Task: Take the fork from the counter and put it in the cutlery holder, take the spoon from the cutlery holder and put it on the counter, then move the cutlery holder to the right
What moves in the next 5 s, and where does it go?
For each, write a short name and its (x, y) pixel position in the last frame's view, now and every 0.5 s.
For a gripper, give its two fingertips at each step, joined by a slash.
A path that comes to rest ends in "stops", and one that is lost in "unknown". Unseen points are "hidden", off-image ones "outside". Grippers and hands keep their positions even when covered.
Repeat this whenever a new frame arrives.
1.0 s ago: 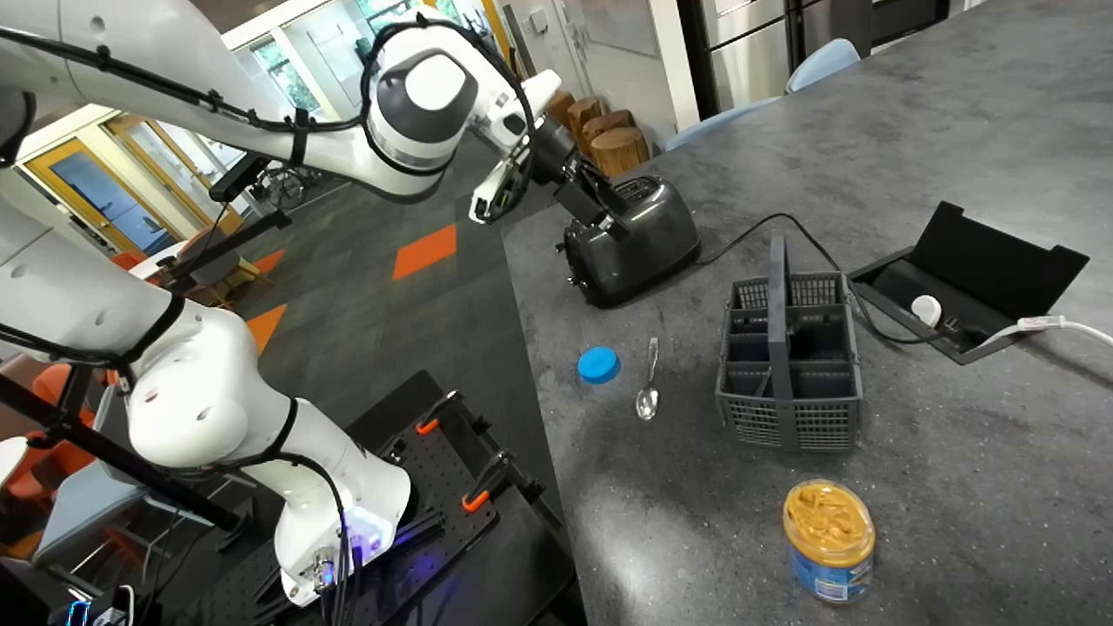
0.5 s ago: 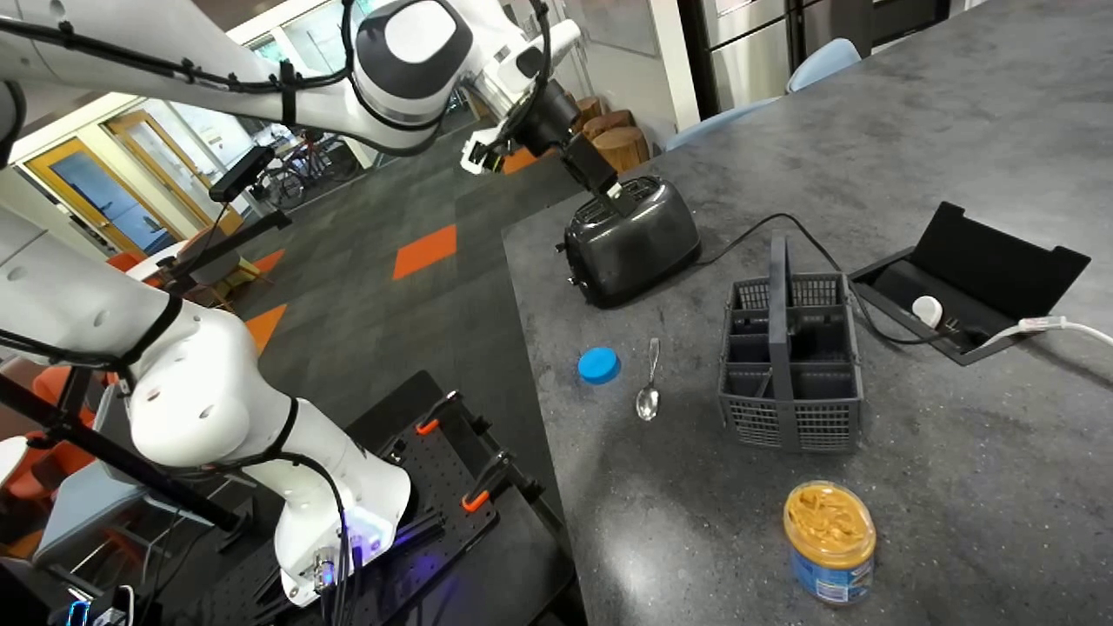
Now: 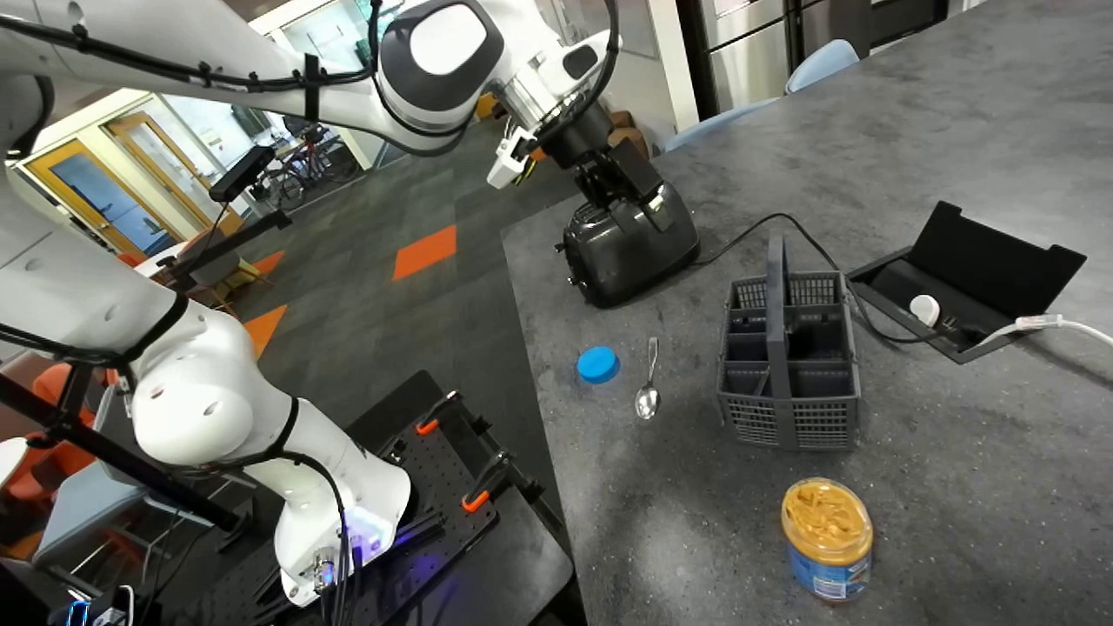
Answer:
gray plastic cutlery holder: (788, 356) (788, 356) (788, 356) (788, 356) (788, 356) (788, 356) (788, 356) (788, 356) (787, 356) (786, 348) (807, 326)
gripper: (667, 224)/(634, 228) (676, 233)/(632, 238) (729, 230)/(655, 246) (792, 253)/(706, 270) (810, 264)/(723, 279) (801, 259)/(720, 272) (809, 260)/(732, 271) (814, 270)/(740, 279) (796, 282)/(765, 285) (784, 284)/(776, 285) (795, 258)/(786, 260)

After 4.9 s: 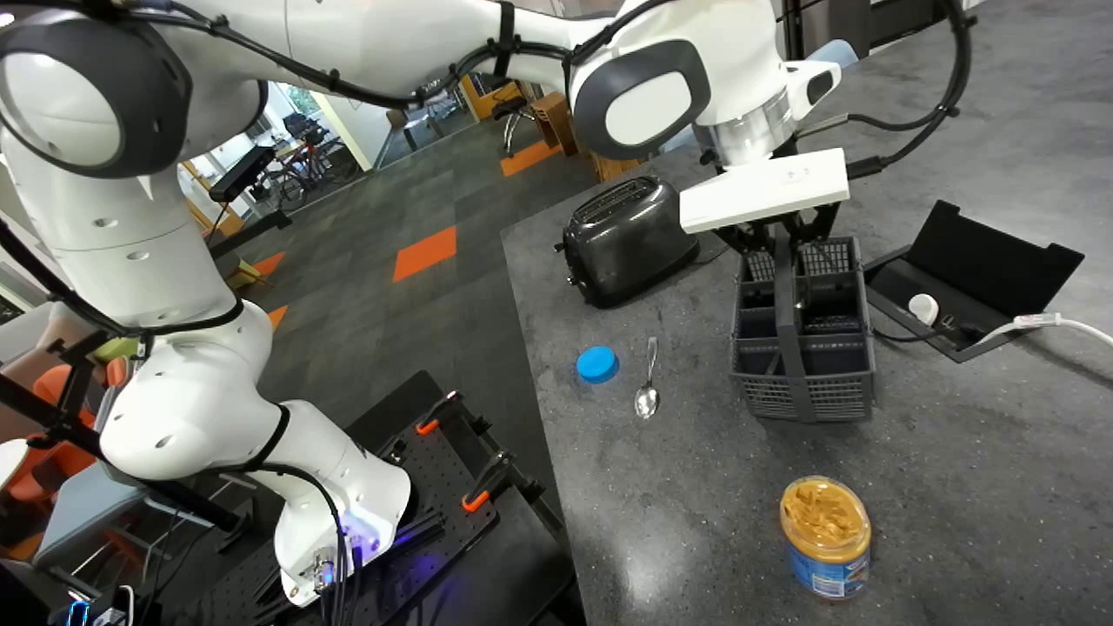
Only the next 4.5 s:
gray plastic cutlery holder: (802, 327) (842, 321) (926, 354) (997, 426) (1027, 478) (1034, 494) stops
gripper: (794, 263)/(785, 264) (826, 239)/(816, 241) (902, 245)/(889, 248) (1006, 307)/(989, 309) (1058, 392)/(1039, 393) (1089, 414)/(1070, 415) (1098, 421)/(1068, 423) outside/(1033, 384) (1078, 246)/(920, 265) (941, 149)/(821, 174)

